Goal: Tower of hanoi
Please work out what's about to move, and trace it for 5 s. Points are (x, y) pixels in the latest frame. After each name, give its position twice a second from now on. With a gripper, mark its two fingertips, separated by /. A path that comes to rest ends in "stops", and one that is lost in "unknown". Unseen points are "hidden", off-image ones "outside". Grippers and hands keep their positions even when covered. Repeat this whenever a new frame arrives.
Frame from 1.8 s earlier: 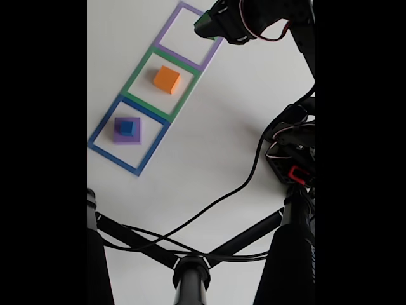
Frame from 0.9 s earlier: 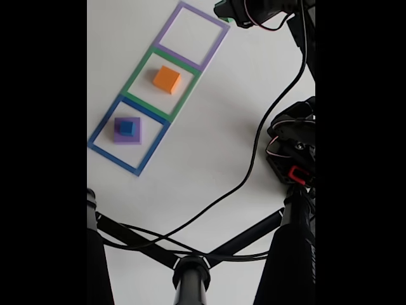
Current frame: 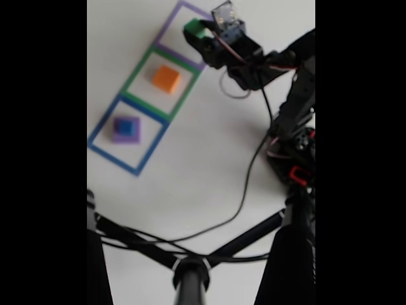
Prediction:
black robot gripper: (200, 20)/(184, 30) (202, 26)/(186, 36) (204, 23)/(190, 34) (207, 18)/(194, 32) (210, 14)/(198, 29) (195, 48)/(189, 60) (187, 79)/(182, 99) (160, 89)/(151, 133) (143, 96)/(135, 140) (135, 102)/(129, 145) (130, 108)/(125, 150)

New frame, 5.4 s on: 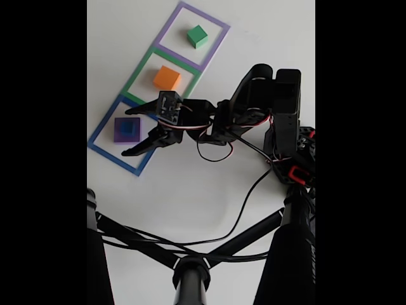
small blue cube: (128, 128) (128, 128) (128, 128) (126, 127) (123, 123) (126, 105) (156, 45) (196, 1) hidden hidden (200, 20)
black robot gripper: (126, 112)/(122, 154) (126, 116)/(123, 155) (126, 118)/(122, 150) (124, 117)/(120, 139) (121, 114)/(117, 132) (125, 96)/(119, 114) (161, 37)/(150, 55) (208, 0)/(197, 8) (235, 1)/(224, 5) (221, 8)/(208, 14) (207, 15)/(192, 24)

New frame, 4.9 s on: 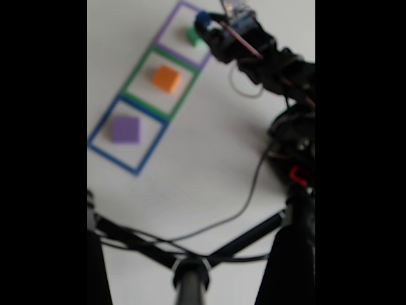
small blue cube: (203, 19) (202, 24) (201, 29) stops
black robot gripper: (209, 14)/(195, 22) (207, 18)/(193, 27) (207, 22)/(193, 31) (206, 22)/(192, 31) (205, 21)/(188, 32) (207, 15)/(186, 28) (216, 10)/(187, 30) (220, 33)/(206, 48) (222, 52)/(215, 63) (204, 56)/(193, 76) (186, 59)/(170, 88)

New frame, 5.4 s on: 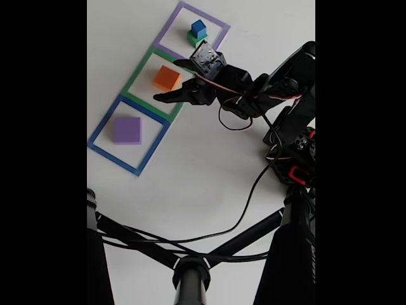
orange cube: (167, 80) (167, 80) (167, 80) (167, 78) (168, 77) (165, 72) (160, 63) (159, 76) (158, 90) (157, 104) (134, 127)
black robot gripper: (173, 62)/(154, 97) (170, 62)/(151, 96) (170, 64)/(151, 95) (170, 64)/(154, 89) (171, 65)/(155, 85) (168, 60)/(152, 80) (163, 51)/(147, 73) (162, 62)/(148, 89) (161, 74)/(148, 104) (160, 85)/(149, 120) (131, 113)/(126, 142)

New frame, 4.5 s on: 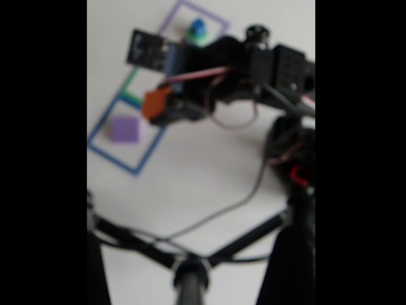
orange cube: (157, 104) (134, 127) (125, 128) stops
black robot gripper: (160, 85)/(149, 120) (131, 113)/(126, 142) (121, 116)/(116, 143) (120, 114)/(115, 139) (119, 114)/(114, 140) (119, 112)/(114, 140) (118, 111)/(113, 147) (131, 90)/(126, 115) (166, 61)/(158, 77) (206, 37)/(195, 51) (246, 12)/(232, 25)

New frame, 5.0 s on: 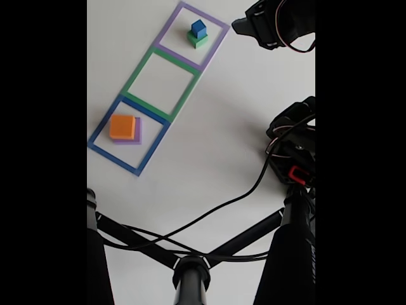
black robot gripper: (246, 12)/(232, 25) (225, 17)/(198, 37) (213, 26)/(185, 46) (215, 23)/(186, 44) (214, 18)/(186, 36) (208, 18)/(183, 35) (205, 21)/(183, 35) (204, 22)/(186, 33) (202, 23)/(188, 31) (199, 21)/(186, 32) (199, 18)/(185, 33)

